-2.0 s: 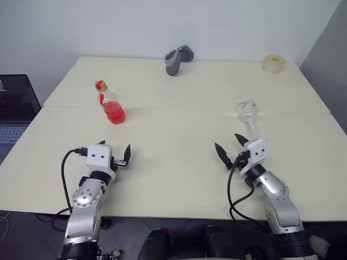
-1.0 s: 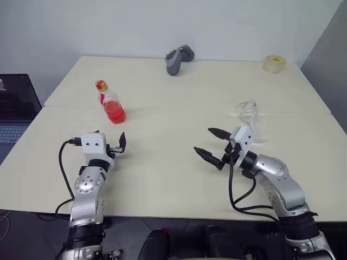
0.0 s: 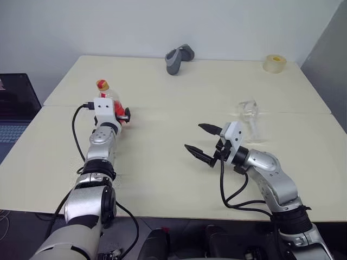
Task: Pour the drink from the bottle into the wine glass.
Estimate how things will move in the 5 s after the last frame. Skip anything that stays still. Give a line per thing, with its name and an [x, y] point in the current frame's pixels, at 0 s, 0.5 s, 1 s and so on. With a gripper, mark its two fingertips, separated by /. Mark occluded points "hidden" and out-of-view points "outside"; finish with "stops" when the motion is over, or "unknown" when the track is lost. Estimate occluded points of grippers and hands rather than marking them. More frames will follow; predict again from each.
plastic bottle of red drink: [111, 105] [115, 103] [136, 106] [188, 136] [193, 147] [194, 149] [194, 149] [196, 151] [197, 149] [196, 148] [195, 146]
yellow and red bottle cap: [101, 86] [106, 84] [129, 86] [186, 117] [196, 131] [198, 133] [197, 134] [200, 136] [201, 133] [201, 132] [198, 129]
left gripper: [102, 106]/[127, 107] [106, 101]/[128, 103] [130, 103]/[143, 107] [188, 132]/[196, 143] [194, 142]/[200, 155] [195, 144]/[201, 157] [194, 143]/[200, 156] [197, 144]/[203, 157] [197, 142]/[204, 155] [197, 141]/[203, 153] [195, 139]/[202, 152]
right gripper: [184, 144]/[198, 125] [185, 143]/[199, 123] [188, 143]/[202, 123] [197, 145]/[212, 123] [186, 142]/[200, 119] [189, 135]/[195, 125] [191, 141]/[190, 129] [191, 136]/[198, 114] [191, 130]/[209, 116] [190, 132]/[205, 121] [191, 129]/[198, 122]

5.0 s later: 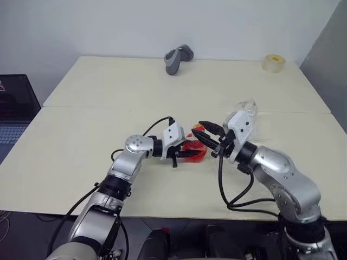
right gripper: [191, 129]/[198, 122] [191, 134]/[191, 124] [190, 135]/[206, 115] [186, 128]/[205, 110] [202, 134]/[219, 115] [187, 124]/[204, 105] [189, 128]/[205, 109] [207, 134]/[223, 114] [203, 134]/[218, 115] [199, 134]/[214, 115] [192, 134]/[208, 116]

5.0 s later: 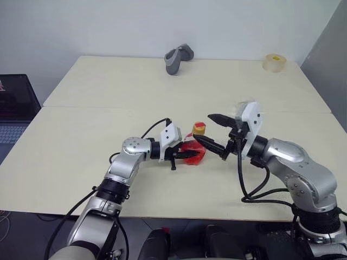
plastic bottle of red drink: [194, 146] [195, 145] [196, 143] [200, 141] [176, 128] [153, 114] [133, 104] [128, 106] [126, 107] stops
yellow and red bottle cap: [199, 128] [218, 135] [237, 142] [258, 161] hidden hidden hidden hidden [267, 162] stops
left gripper: [194, 140]/[200, 153] [194, 139]/[201, 151] [195, 138]/[202, 149] [198, 137]/[205, 149] [173, 125]/[183, 134] [148, 112]/[160, 118] [125, 103]/[139, 107] [116, 108]/[136, 111] [116, 116]/[138, 122] [157, 122]/[171, 138] [192, 129]/[198, 153]
right gripper: [192, 134]/[208, 116] [210, 138]/[223, 125] [228, 142]/[238, 134] [249, 159]/[257, 155] [225, 154]/[235, 143] [200, 148]/[212, 131] [181, 142]/[194, 122] [185, 141]/[198, 120] [200, 133]/[214, 115] [226, 121]/[236, 110] [246, 114]/[251, 110]

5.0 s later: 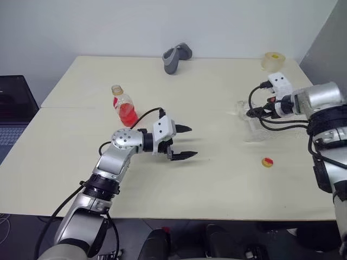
clear wine glass: [249, 119] [249, 119] [239, 118] [222, 112] [203, 103] [209, 113] [214, 120] [220, 126] [223, 128] [221, 128] [217, 124]
left gripper: [192, 129]/[198, 153] [196, 130]/[201, 154] [199, 131]/[204, 154] [188, 133]/[194, 155] [168, 123]/[179, 141] [169, 119]/[178, 140] [172, 122]/[180, 145] [175, 126]/[181, 150] [175, 124]/[182, 148] [175, 123]/[182, 146] [166, 127]/[175, 149]
right gripper: [246, 114]/[251, 110] [243, 129]/[250, 123] [248, 125]/[251, 120] [234, 118]/[236, 113] [201, 119]/[209, 118] [205, 125]/[213, 125] [207, 134]/[216, 134] [206, 142]/[218, 138] [203, 149]/[220, 139] [201, 147]/[218, 139] [204, 135]/[213, 134]

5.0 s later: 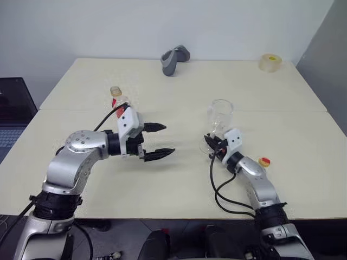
plastic bottle of red drink: [126, 107] [126, 107] [126, 107] [126, 107] [126, 107] [127, 107] [129, 106] [142, 90] [160, 83] [161, 77] [164, 70]
clear wine glass: [217, 124] [182, 116] [181, 117] [184, 118] stops
left gripper: [166, 127]/[175, 149] [159, 127]/[170, 148] [156, 120]/[169, 141] [140, 119]/[159, 131] [116, 121]/[140, 125] [114, 110]/[137, 112] [122, 105]/[138, 107] [136, 87]/[149, 90] [156, 79]/[163, 83] [158, 79]/[165, 69] [159, 73]/[166, 59]
right gripper: [204, 135]/[213, 134] [175, 129]/[183, 128] [171, 136]/[183, 128] [192, 151]/[206, 136] [192, 150]/[206, 131] [191, 150]/[206, 129] [191, 149]/[207, 129] [191, 142]/[207, 121] [189, 131]/[207, 110] [185, 128]/[204, 108] [185, 128]/[204, 108]

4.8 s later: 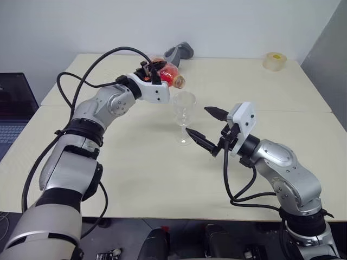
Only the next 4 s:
plastic bottle of red drink: [164, 73] [163, 66] [163, 66] [162, 66] [162, 65] [161, 68] [156, 77] [133, 93] [126, 106]
left gripper: [159, 75]/[166, 62] [159, 69]/[165, 55] [159, 69]/[166, 56] [159, 69]/[165, 56] [159, 67]/[165, 54] [158, 66]/[165, 62] [151, 72]/[163, 81] [127, 91]/[142, 95] [120, 105]/[136, 108]
right gripper: [185, 128]/[204, 108] [185, 128]/[204, 108] [185, 128]/[204, 108] [184, 128]/[202, 108] [183, 130]/[201, 110] [183, 131]/[201, 111] [183, 131]/[201, 110] [170, 139]/[184, 115] [165, 145]/[178, 122]

